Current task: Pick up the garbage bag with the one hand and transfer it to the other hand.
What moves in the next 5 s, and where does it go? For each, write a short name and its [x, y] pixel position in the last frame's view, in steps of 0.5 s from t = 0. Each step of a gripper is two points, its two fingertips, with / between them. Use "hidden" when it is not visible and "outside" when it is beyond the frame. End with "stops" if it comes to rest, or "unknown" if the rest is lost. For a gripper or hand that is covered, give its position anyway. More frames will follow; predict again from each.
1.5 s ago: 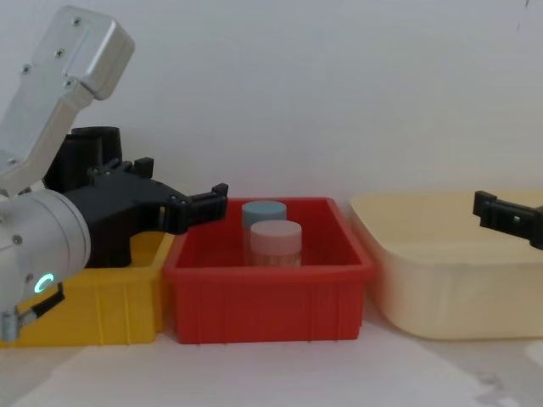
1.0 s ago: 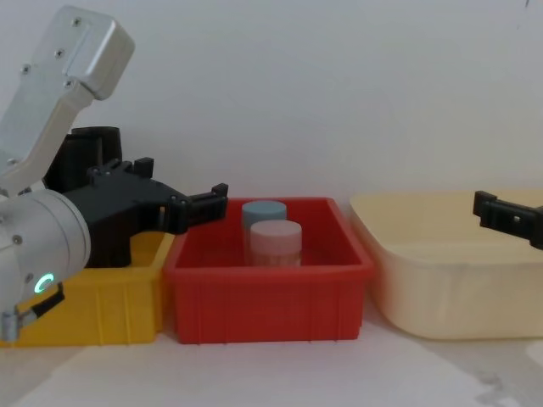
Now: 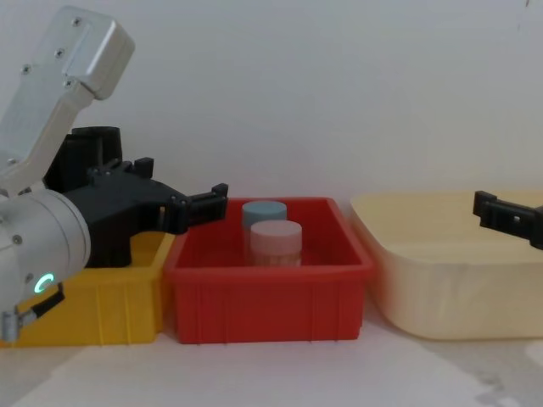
left gripper: [222, 203]/[147, 171] [164, 165]/[89, 142] [105, 127]/[31, 112] [65, 141]/[17, 132] [25, 155]/[3, 151] [42, 161]/[14, 161] [75, 164]/[51, 162] [102, 178]/[87, 172] [107, 182]/[115, 178] [108, 184]/[125, 182] [108, 185]/[125, 182]
right gripper: [479, 207]/[541, 187] [432, 156]/[495, 145] [385, 104]/[446, 104] [337, 112]/[392, 111] [290, 120]/[338, 117] [268, 137]/[314, 133] [265, 153]/[310, 148] [263, 167]/[308, 161] [257, 196]/[300, 187] [250, 218]/[292, 207] [247, 231]/[286, 220]

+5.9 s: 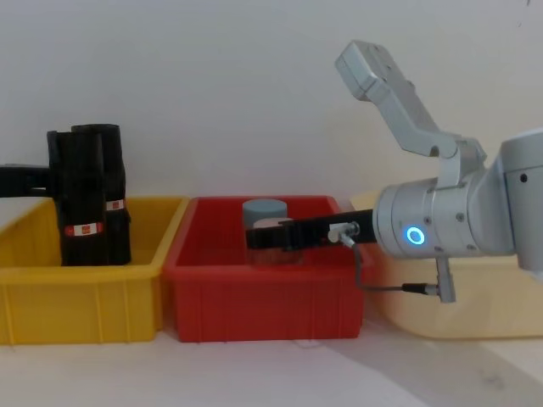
black garbage bag roll: [81, 214] [122, 150] [162, 86] [248, 32] [368, 11] [428, 12] [444, 13] [448, 13] stops
pink-lidded toothpick jar: [277, 265] [307, 200] [336, 136] [414, 89] [516, 101] [541, 130] [514, 146] [445, 222] [423, 255] stops
left gripper: [105, 183]/[119, 182] [144, 115]/[156, 114] [183, 47]/[193, 47] [267, 8]/[276, 8] [387, 0]/[395, 0] [448, 0]/[455, 0] [464, 0]/[471, 0] [468, 0]/[475, 0] stops
right gripper: [249, 239]/[273, 231] [278, 175]/[301, 169] [307, 111]/[329, 106] [384, 63]/[403, 61] [484, 76]/[498, 73] [518, 107]/[531, 103] [487, 69]/[495, 68] [471, 51]/[475, 51] [449, 57]/[457, 55] [427, 65]/[438, 62] [418, 59]/[430, 57]

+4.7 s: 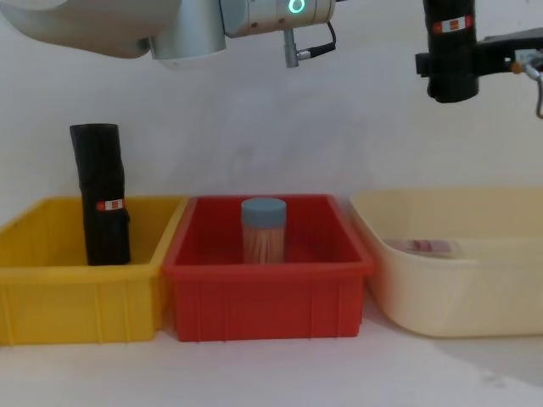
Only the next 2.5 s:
black garbage bag roll: [450, 13] [450, 13] [448, 13] [471, 75] [501, 152] [530, 230]
right gripper: [420, 64]/[431, 62] [417, 55]/[429, 54] [419, 51]/[426, 52] [445, 60]/[452, 60] [478, 72]/[485, 71] [510, 83]/[519, 82]

